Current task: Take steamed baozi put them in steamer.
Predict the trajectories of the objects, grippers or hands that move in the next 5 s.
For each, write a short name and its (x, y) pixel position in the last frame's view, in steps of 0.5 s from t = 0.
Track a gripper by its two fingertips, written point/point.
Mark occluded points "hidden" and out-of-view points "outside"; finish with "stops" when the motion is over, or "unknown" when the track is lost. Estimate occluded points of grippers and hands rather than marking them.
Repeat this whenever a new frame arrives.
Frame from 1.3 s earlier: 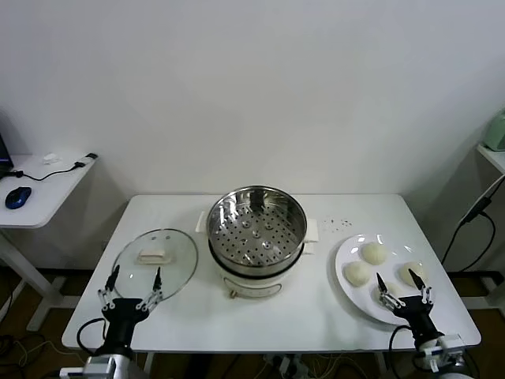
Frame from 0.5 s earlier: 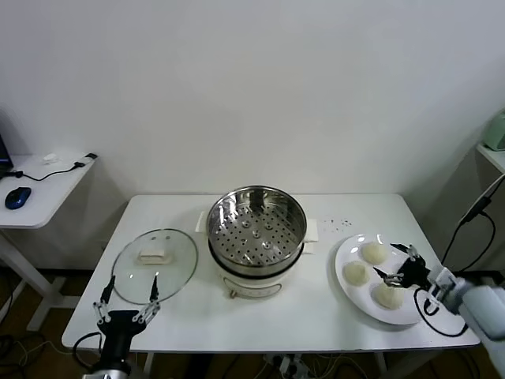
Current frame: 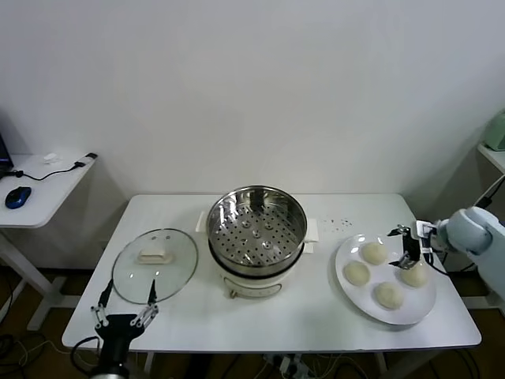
white baozi: (374, 253) (373, 252) (372, 252) (370, 247) (359, 220) (329, 193) (281, 188) (263, 209) (260, 214) stops
robot's right gripper: (394, 235)/(395, 263) (385, 235)/(391, 260) (377, 240)/(383, 264) (375, 243)/(381, 261) (363, 221)/(372, 238) (311, 169)/(330, 180) (261, 189)/(283, 193) (252, 209)/(272, 211) (249, 209)/(275, 212) (263, 182)/(291, 190) (327, 183)/(341, 210)

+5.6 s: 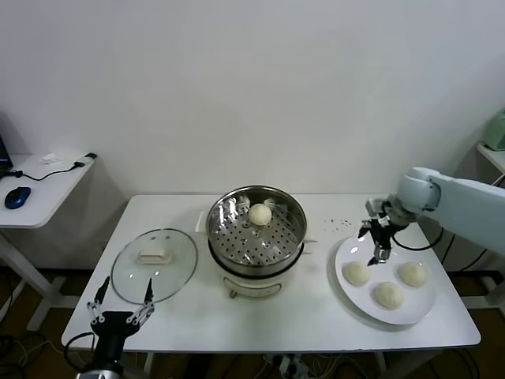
white baozi: (357, 273) (357, 273) (356, 273) (353, 261) (328, 214) (288, 193) (245, 215) (238, 233) stops
robot's right gripper: (364, 243)/(371, 270) (361, 259)/(365, 285) (357, 262)/(360, 284) (360, 258)/(363, 277) (343, 198)/(345, 216) (273, 180)/(274, 198) (243, 214)/(244, 232) (239, 228)/(239, 246) (241, 219)/(241, 244) (274, 200)/(278, 226) (346, 226)/(354, 254)

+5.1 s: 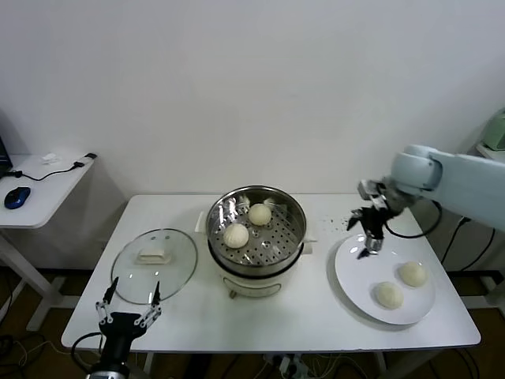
white baozi: (389, 295) (389, 295) (389, 295) (388, 291) (386, 282) (359, 226) (294, 203) (267, 238) (262, 251) (261, 256) (261, 256)
robot's left gripper: (116, 278)/(156, 282) (116, 280)/(156, 284) (115, 283)/(155, 287) (118, 284)/(157, 288) (117, 285)/(156, 289) (117, 284)/(157, 289) (116, 287)/(155, 292) (116, 287)/(154, 291) (116, 289)/(154, 294) (116, 290)/(154, 294) (122, 286)/(160, 291)
robot's right gripper: (357, 236)/(366, 265) (388, 270)/(397, 300) (391, 282)/(399, 310) (391, 283)/(398, 306) (389, 275)/(395, 296) (349, 212)/(366, 228) (281, 198)/(304, 203) (256, 236)/(279, 235) (250, 257)/(274, 254) (249, 245)/(280, 243) (295, 190)/(322, 206)

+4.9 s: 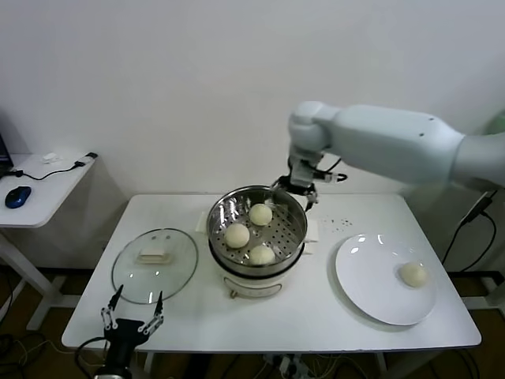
white baozi: (413, 274) (413, 274) (413, 274) (413, 273) (413, 273) (408, 265) (358, 212) (323, 198) (303, 214) (283, 231) (285, 232)
robot's left gripper: (121, 286)/(159, 292) (122, 287)/(160, 293) (122, 291)/(160, 296) (122, 293)/(160, 298) (123, 294)/(160, 300) (123, 296)/(161, 302) (128, 292)/(166, 298) (129, 287)/(167, 293) (124, 287)/(162, 293) stops
robot's right gripper: (281, 199)/(311, 209) (361, 202)/(374, 229) (405, 246)/(414, 274) (415, 259)/(423, 285) (412, 264)/(418, 286) (410, 260)/(414, 278) (360, 198)/(362, 216) (302, 180)/(304, 197) (283, 205)/(285, 222) (285, 223)/(288, 240) (286, 218)/(290, 242)

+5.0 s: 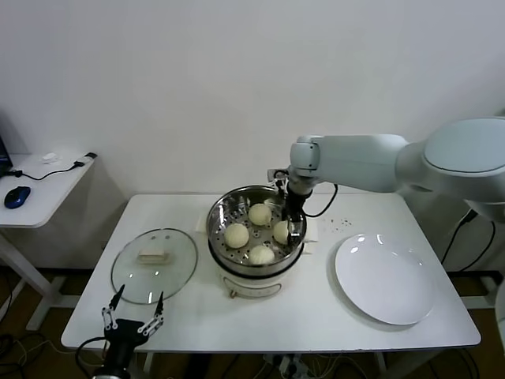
glass lid with white handle: (155, 266) (155, 266) (155, 266) (155, 266) (155, 266) (155, 266) (155, 266) (155, 266) (153, 263) (137, 257) (122, 251)
robot's left gripper: (123, 286)/(160, 292) (121, 284)/(158, 290) (116, 282)/(154, 288) (108, 275)/(148, 283) (113, 254)/(141, 272) (135, 251)/(146, 271) (144, 244)/(150, 263) (147, 235)/(151, 253) (147, 233)/(150, 244) (145, 237)/(145, 239) (125, 227)/(125, 229)
robot's right gripper: (286, 218)/(290, 242) (286, 195)/(289, 219) (287, 175)/(283, 203) (306, 167)/(288, 188) (349, 188)/(325, 200) (381, 219)/(354, 226) (395, 230)/(367, 236) (405, 230)/(377, 235) (408, 234)/(379, 238) (409, 234)/(380, 239) (412, 232)/(383, 238)

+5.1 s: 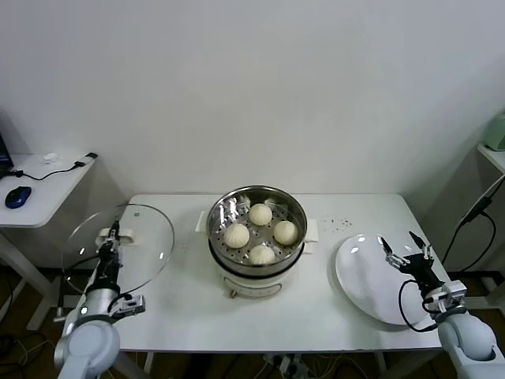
glass lid with white handle: (118, 249) (136, 235) (191, 217) (228, 219) (257, 223) stops
robot's left gripper: (119, 225)/(119, 226) (120, 207)/(121, 209) (177, 189)/(177, 191) (234, 185)/(234, 188) (254, 192)/(254, 194) (255, 197)/(255, 199) (252, 199)/(252, 201) (250, 199)/(250, 207) (236, 198)/(241, 221) (172, 210)/(192, 232) (123, 249)/(158, 260)
robot's right gripper: (412, 232)/(383, 238) (406, 231)/(378, 237) (406, 230)/(378, 236) (416, 233)/(388, 238) (420, 235)/(392, 239) (420, 235)/(391, 240) (421, 235)/(392, 240) (423, 235)/(394, 240) (423, 234)/(394, 239) (417, 235)/(388, 241) (404, 237)/(375, 243)

